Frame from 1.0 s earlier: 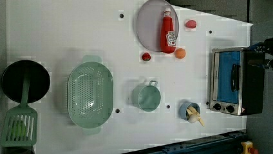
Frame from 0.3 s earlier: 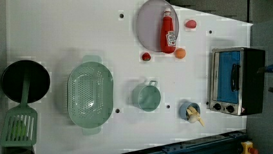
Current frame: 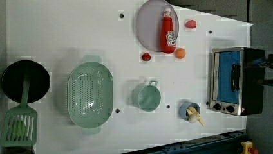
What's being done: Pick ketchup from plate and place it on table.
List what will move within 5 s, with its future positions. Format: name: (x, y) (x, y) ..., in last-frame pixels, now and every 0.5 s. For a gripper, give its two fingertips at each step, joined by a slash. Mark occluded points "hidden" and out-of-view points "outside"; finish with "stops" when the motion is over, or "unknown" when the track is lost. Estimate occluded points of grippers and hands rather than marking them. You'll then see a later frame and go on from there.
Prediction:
red ketchup bottle: (168, 34) (168, 34) (168, 34) (168, 34) (168, 34) (168, 34) (169, 34) (175, 33) (195, 34) (227, 41) (224, 60)
robot gripper: (245, 66)/(258, 82) (214, 60)/(229, 72) (193, 52)/(207, 61) (177, 47)/(192, 52) (170, 40)/(185, 45) (161, 39)/(175, 42) (158, 40)/(171, 42) (163, 40)/(171, 40) (182, 41)/(190, 41) (212, 48)/(220, 48) (209, 66)/(217, 67)

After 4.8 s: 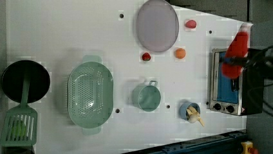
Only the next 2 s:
red ketchup bottle: (236, 54) (206, 70) (184, 80) (178, 80) (179, 80)
robot gripper: (220, 60)/(228, 61) (193, 75)/(201, 76) (177, 82)/(186, 85) (183, 77)/(196, 85) (192, 75)/(206, 85)

